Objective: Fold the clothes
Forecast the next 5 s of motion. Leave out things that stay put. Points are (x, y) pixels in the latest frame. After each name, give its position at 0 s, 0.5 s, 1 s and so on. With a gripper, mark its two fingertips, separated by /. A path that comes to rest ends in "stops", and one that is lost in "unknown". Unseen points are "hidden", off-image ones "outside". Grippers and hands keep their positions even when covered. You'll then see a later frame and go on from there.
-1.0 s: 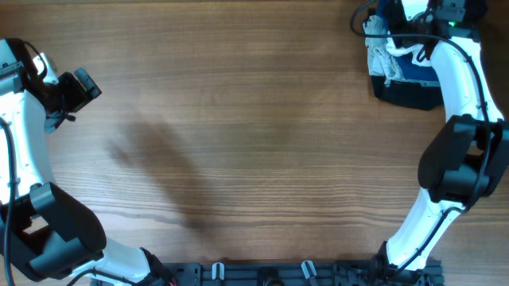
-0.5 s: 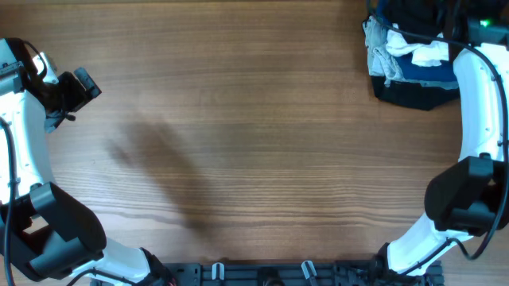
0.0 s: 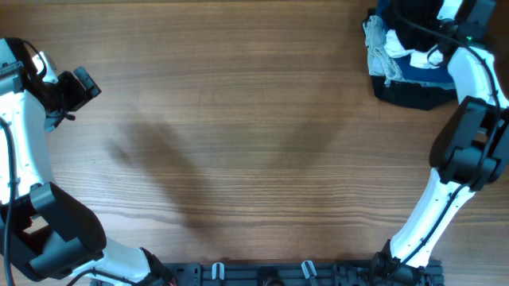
robot's left gripper: (66, 112)/(98, 88) (66, 112)/(98, 88) (66, 112)/(98, 88) (66, 112)/(98, 88) (66, 112)/(98, 88) (66, 112)/(98, 88) (66, 112)/(98, 88) (66, 112)/(98, 88) (66, 112)/(98, 88) (66, 112)/(98, 88) (72, 75)/(115, 57)
robot's right gripper: (410, 17)/(445, 21) (409, 23)/(443, 28) (441, 3)/(489, 7) (433, 24)/(480, 28) (410, 47)/(456, 48) (366, 135)/(408, 128) (356, 150)/(399, 141) stops

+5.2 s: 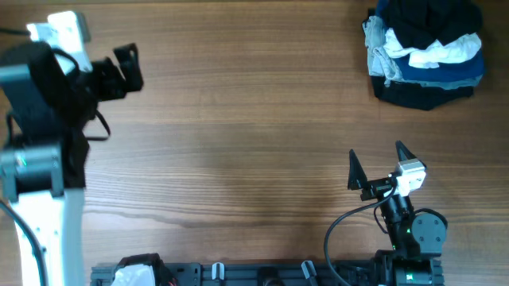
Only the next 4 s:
robot's left gripper: (83, 53)/(134, 47) (117, 110)/(164, 113) (126, 132)/(174, 140) (122, 135)/(171, 144) (124, 140)/(170, 145) (135, 151)/(176, 153) stops

